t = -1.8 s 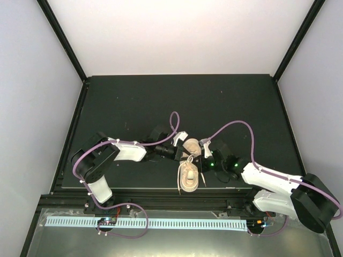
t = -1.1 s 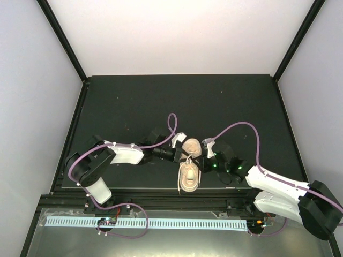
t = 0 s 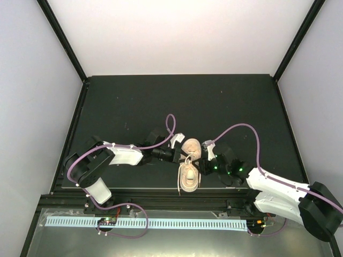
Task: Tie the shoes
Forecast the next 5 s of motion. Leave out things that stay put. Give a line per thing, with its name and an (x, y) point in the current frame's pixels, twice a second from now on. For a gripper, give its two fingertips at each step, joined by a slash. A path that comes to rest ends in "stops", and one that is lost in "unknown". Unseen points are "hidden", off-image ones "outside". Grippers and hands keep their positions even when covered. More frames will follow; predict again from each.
left gripper: (189, 156)/(186, 160) (189, 156)/(186, 160) (189, 157)/(187, 160) (190, 157)/(188, 161) (190, 156)/(187, 161) (189, 155)/(187, 160) (189, 154)/(186, 159) (189, 154)/(186, 159) (187, 156)/(186, 158) (178, 159)/(178, 161) (175, 159)/(174, 162)
right gripper: (192, 161)/(192, 163) (195, 160)/(194, 162) (193, 159)/(193, 161) (191, 158)/(192, 161) (191, 158)/(192, 160) (191, 156)/(192, 159) (187, 158)/(187, 161) (187, 158)/(186, 160) (192, 153)/(192, 156) (197, 151)/(197, 154) (201, 151)/(201, 156)

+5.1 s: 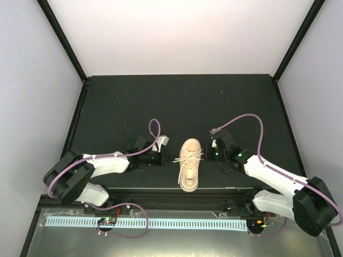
left gripper: (175, 159)/(174, 162) (174, 151)/(172, 157) (197, 157)/(195, 160) (197, 158)/(195, 160) (195, 156)/(194, 159) (195, 156)/(193, 158) (187, 153)/(184, 157) (186, 154)/(185, 157) (187, 155)/(186, 157) (186, 156)/(185, 158) (182, 154)/(181, 158)
right gripper: (202, 151)/(202, 157) (206, 148)/(205, 155) (206, 160)/(206, 167) (200, 161)/(201, 163) (203, 160)/(204, 162) (211, 163)/(211, 165) (210, 154)/(209, 162) (199, 152)/(200, 157) (194, 152)/(196, 155) (195, 153)/(196, 155) (203, 150)/(204, 155)

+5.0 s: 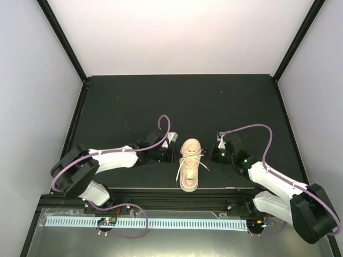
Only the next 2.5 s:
left gripper: (182, 154)/(181, 158) (174, 154)/(174, 158) (173, 155)/(173, 159) (171, 148)/(170, 157) (135, 124)/(136, 132) (115, 126)/(118, 136)
right gripper: (204, 150)/(204, 155) (210, 153)/(210, 158) (210, 155)/(210, 160) (213, 145)/(212, 153) (236, 119)/(233, 128) (249, 122)/(244, 131)

